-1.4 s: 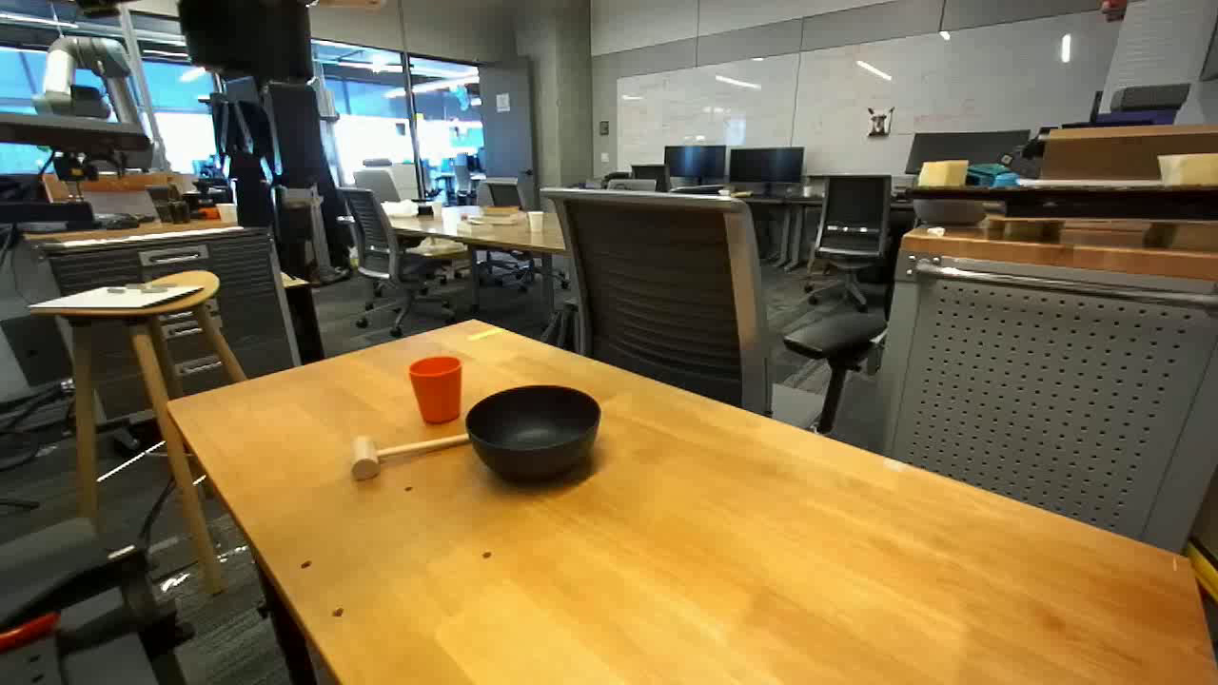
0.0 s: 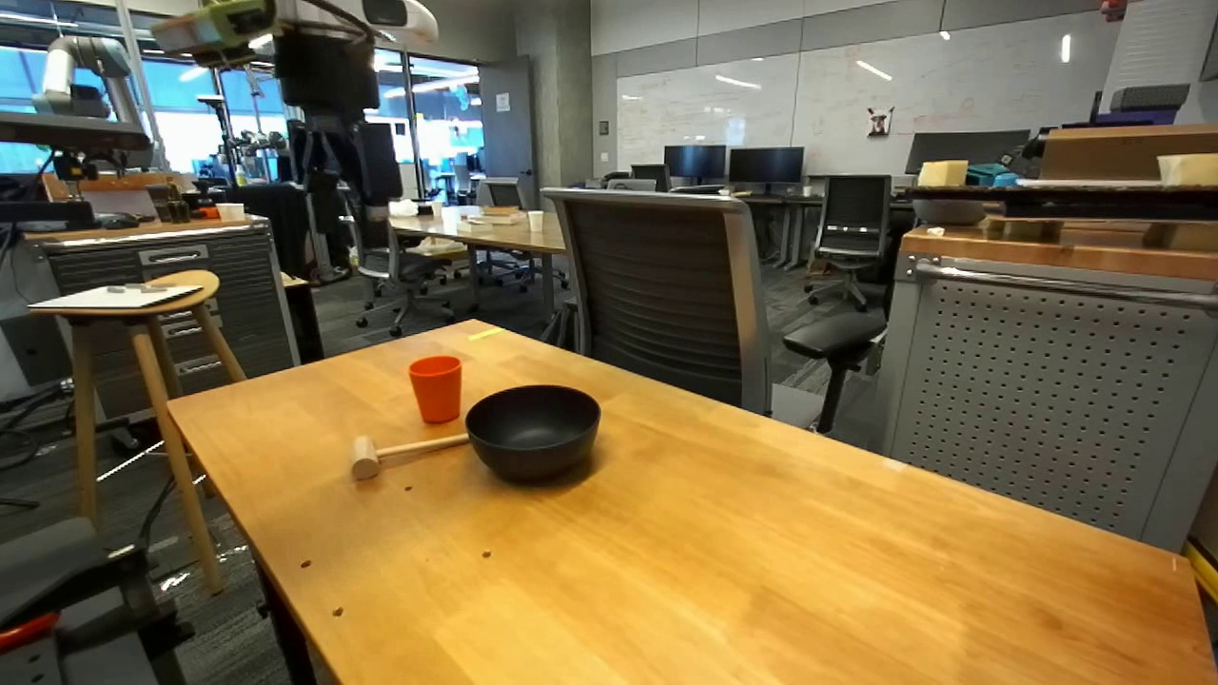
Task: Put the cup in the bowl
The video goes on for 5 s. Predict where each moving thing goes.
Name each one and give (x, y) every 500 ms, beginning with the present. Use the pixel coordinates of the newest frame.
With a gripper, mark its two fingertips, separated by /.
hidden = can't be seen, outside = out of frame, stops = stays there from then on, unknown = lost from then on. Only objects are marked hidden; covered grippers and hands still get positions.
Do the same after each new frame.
gripper: (375, 247)/(331, 236) (410, 270)/(362, 259) (433, 328)/(390, 314) (447, 360)/(406, 344) (453, 373)/(413, 357) (455, 373)/(415, 356) (453, 369)/(414, 354) (471, 363)/(431, 350) (456, 374)/(417, 360) (441, 387)/(408, 375) (451, 382)/(418, 370)

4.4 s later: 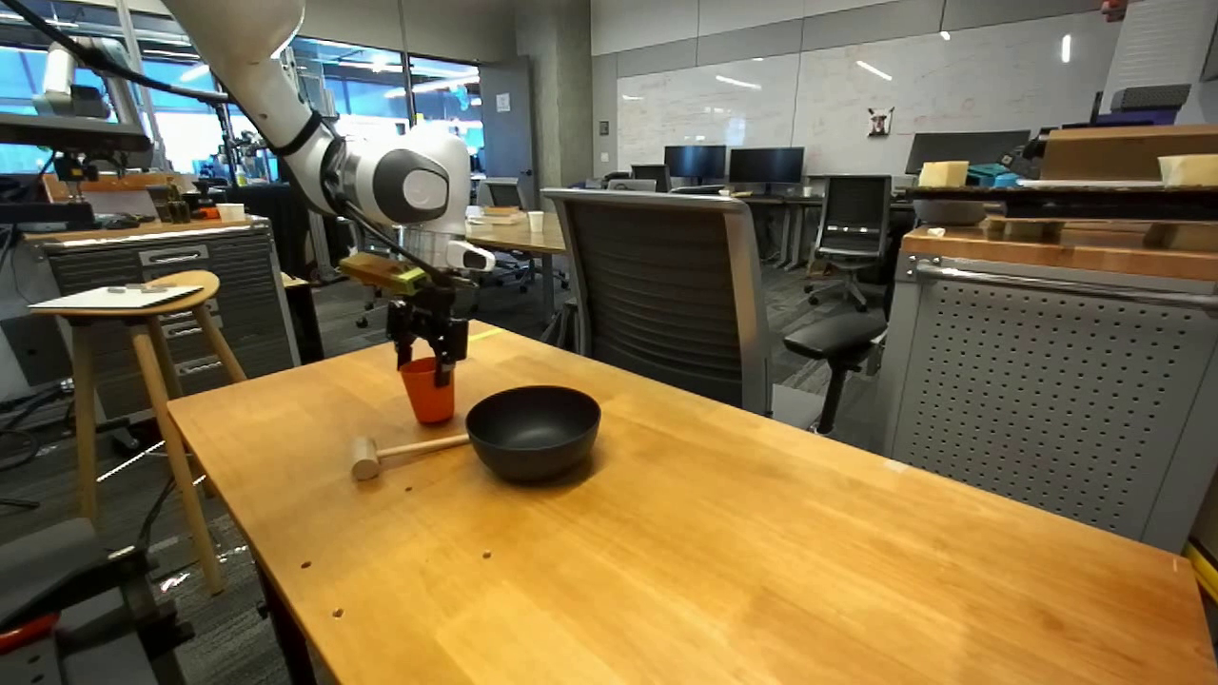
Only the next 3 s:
orange cup: (428, 390) (442, 382) (493, 343) (527, 359) (520, 397) (522, 411) (531, 416)
gripper: (443, 386)/(406, 372) (445, 386)/(412, 374) (501, 335)/(470, 327) (538, 349)/(512, 341) (520, 398)/(500, 379) (538, 412)/(517, 385) (540, 348)/(513, 326)

